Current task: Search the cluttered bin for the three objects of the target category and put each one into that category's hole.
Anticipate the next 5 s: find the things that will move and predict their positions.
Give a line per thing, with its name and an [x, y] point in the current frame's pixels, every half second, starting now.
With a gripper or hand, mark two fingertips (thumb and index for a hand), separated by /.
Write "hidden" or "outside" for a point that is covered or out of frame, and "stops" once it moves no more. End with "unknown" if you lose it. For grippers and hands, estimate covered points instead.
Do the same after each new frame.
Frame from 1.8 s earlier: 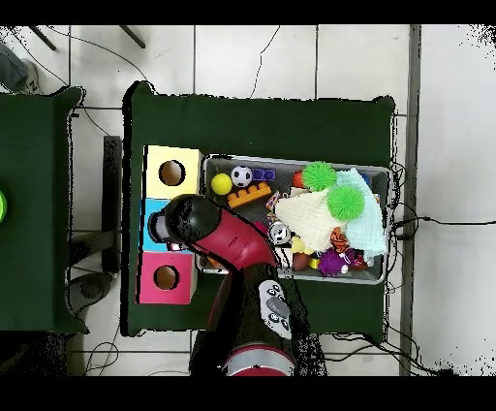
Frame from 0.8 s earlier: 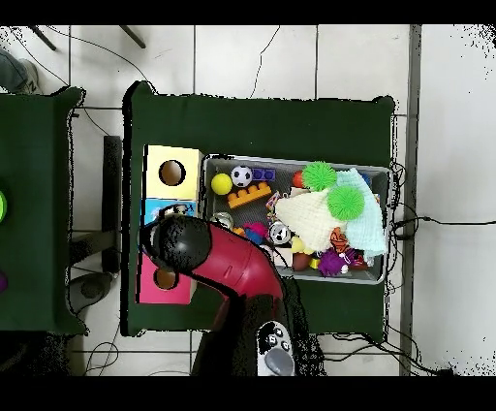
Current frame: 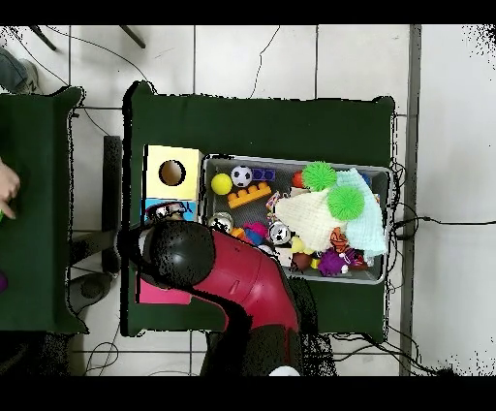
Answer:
human hand: [14, 217]/[9, 199] outside [5, 148]/[14, 139] [8, 146]/[20, 137] outside outside outside outside outside outside outside
gripper: [170, 213]/[176, 231] [179, 227]/[179, 227] [193, 212]/[193, 212] [185, 205]/[185, 205] [164, 200]/[164, 200] [150, 205]/[150, 205] [138, 218]/[138, 218] [145, 223]/[145, 223] [161, 227]/[161, 227] [168, 237]/[168, 237] [174, 235]/[174, 235]

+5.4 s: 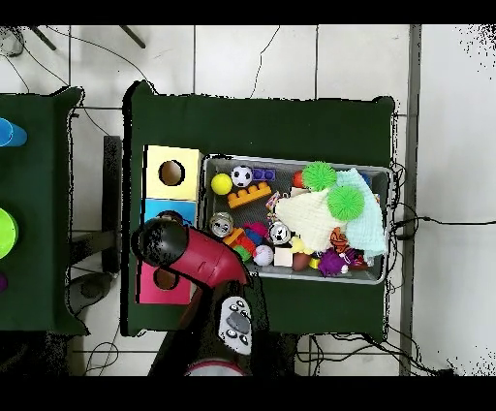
gripper: [168, 237]/[168, 237] [155, 247]/[155, 247] [198, 240]/[198, 240] [297, 223]/[297, 223] [337, 224]/[337, 224] [347, 222]/[347, 222] [362, 216]/[362, 216] [389, 216]/[389, 216] [393, 216]/[393, 216] [380, 215]/[380, 215] [366, 217]/[366, 217]

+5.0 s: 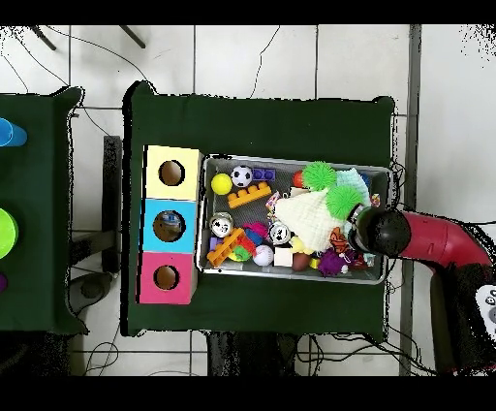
cream cloth: [308, 219] [307, 219] [301, 216] [297, 214] [292, 213] [286, 213] [273, 208] [256, 202] [249, 200] [234, 203] [226, 203]
light blue cloth: [357, 212] [353, 212] [348, 210] [342, 208] [336, 207] [330, 206] [319, 205] [299, 212] [290, 216] [264, 230] [236, 243]
green spiky ball: [344, 202] [343, 202] [337, 196] [336, 189] [332, 187] [328, 187] [316, 189] [296, 193] [289, 194] [271, 199] [268, 203]
green spiky ball: [319, 176] [319, 176] [314, 175] [311, 174] [308, 173] [305, 172] [300, 171] [292, 173] [290, 176] [290, 179] [293, 181]
small soccer ball: [242, 176] [242, 176] [242, 176] [242, 176] [242, 176] [241, 176] [229, 172] [219, 172] stops
yellow ball: [222, 184] [222, 184] [222, 184] [222, 184] [222, 184] [221, 184] [219, 190] [217, 198] [215, 200] hidden hidden
red ball: [301, 179] [301, 179] [293, 179] [289, 179] [286, 178] [283, 177] [270, 176] hidden hidden [253, 175] [253, 175]
long orange brick: [249, 195] [249, 195] [249, 195] [249, 195] [248, 195] [246, 194] [237, 193] hidden hidden hidden hidden
purple brick: [263, 175] [263, 175] [263, 175] [263, 175] [263, 175] [262, 175] [250, 172] [240, 171] [237, 171] hidden hidden
purple spiky ball: [334, 262] [334, 262] [334, 262] [334, 262] [334, 262] hidden [342, 256] [340, 255] [339, 255] [339, 255] hidden
gripper: [366, 217]/[366, 217] [355, 219]/[355, 219] [344, 209]/[344, 209] [335, 206]/[335, 206] [324, 199]/[324, 199] [318, 199]/[318, 199] [303, 198]/[303, 198] [265, 197]/[265, 197] [265, 200]/[265, 200] [250, 217]/[250, 217] [225, 248]/[225, 248]

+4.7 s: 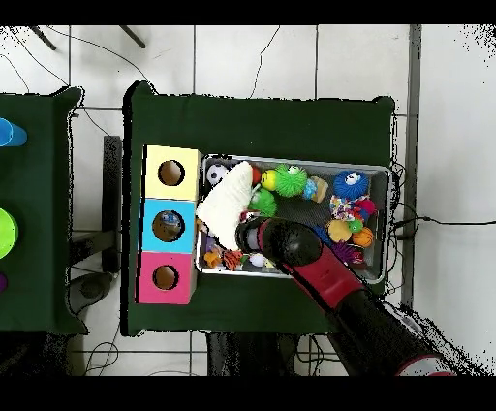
light blue cloth: [252, 237] [225, 247] stops
green spiky ball: [262, 202] [272, 204] stops
gripper: [239, 226]/[239, 226] [226, 249]/[226, 249] [236, 250]/[236, 250] [244, 249]/[244, 249] [267, 243]/[267, 243] [292, 234]/[292, 234] [301, 226]/[301, 226] [302, 219]/[302, 219] [328, 231]/[328, 231] [369, 240]/[369, 240] [387, 238]/[387, 238]

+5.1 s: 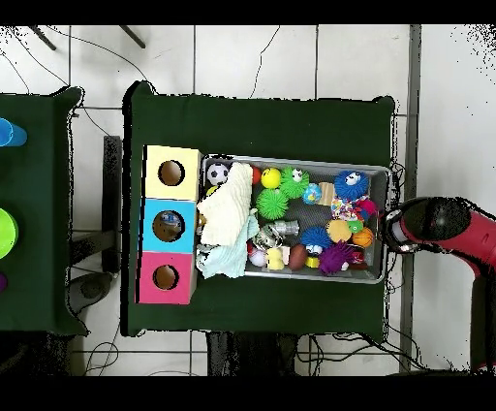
green spiky ball: [272, 204] [272, 204] [272, 204] [272, 204] [269, 203] [264, 202] stops
purple spiky ball: [336, 259] [336, 259] [336, 259] [336, 259] [336, 259] [336, 259] [336, 259] [336, 259] [336, 259] [339, 258] [342, 250]
small basketball: [363, 237] [362, 237] [362, 235] [362, 234] hidden hidden hidden hidden hidden [363, 233] [364, 221]
globe ball: [312, 193] [312, 193] [312, 193] [309, 196] [297, 202] [284, 204] [281, 211] stops
wooden cylinder: [339, 230] [339, 230] [339, 230] [335, 227] [322, 224] hidden [310, 219] stops
gripper: [384, 235]/[384, 235] [376, 232]/[376, 232] [364, 215]/[364, 215] [347, 212]/[347, 212] [323, 206]/[323, 206] [290, 215]/[290, 215] [262, 256]/[262, 256] [283, 281]/[283, 281] [304, 268]/[304, 268] [324, 265]/[324, 265] [336, 264]/[336, 264]

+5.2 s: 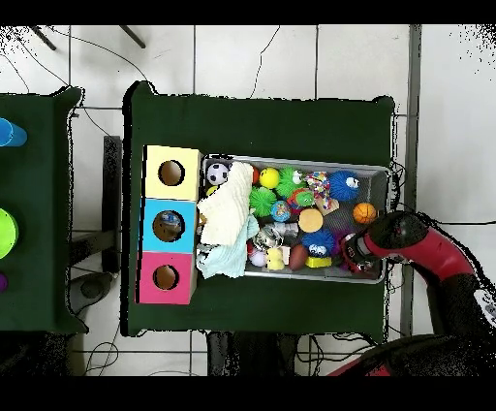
cream cloth: [227, 205] [227, 205] [227, 205] [227, 205] [227, 205] [225, 204] [221, 203] [223, 205] [229, 205] [240, 206] [254, 207]
light blue cloth: [228, 248] [228, 248] [228, 248] [228, 248] [228, 248] [226, 250] [224, 253] [225, 255] [227, 257] [234, 256] [243, 255]
green spiky ball: [262, 202] [262, 202] [262, 202] [262, 201] [260, 200] [260, 200] [261, 200] [265, 199] [275, 198] [284, 197] [285, 199]
green spiky ball: [290, 181] [290, 181] [290, 181] [290, 181] [290, 181] [290, 181] [290, 181] [294, 181] [302, 182] [307, 182] [307, 182]
yellow ball: [216, 195] [216, 195] [216, 195] [216, 195] [216, 195] hidden hidden hidden hidden hidden [244, 195]
red ball: [251, 175] [251, 175] [251, 175] [251, 175] [251, 175] [251, 175] [251, 175] [255, 176] [264, 176] stops
purple brick: hidden hidden hidden hidden hidden hidden hidden [241, 170] [250, 171] stops
small basketball: [364, 213] [366, 195] stops
wooden cylinder: [310, 219] [310, 219] [309, 219] [298, 219] hidden [298, 219] [298, 220] [300, 221] [306, 222] [311, 223] hidden
yellow smiley ball: [269, 178] [269, 178] [269, 178] [269, 178] [269, 178] [269, 178] [270, 178] [274, 178] [283, 178] [288, 178] [288, 178]
gripper: [337, 263]/[337, 263] [339, 260]/[339, 260] [326, 245]/[326, 245] [311, 221]/[311, 221] [274, 207]/[274, 207] [236, 205]/[236, 205] [215, 203]/[215, 203] [212, 206]/[212, 206] [220, 211]/[220, 211] [249, 220]/[249, 220] [279, 218]/[279, 218]

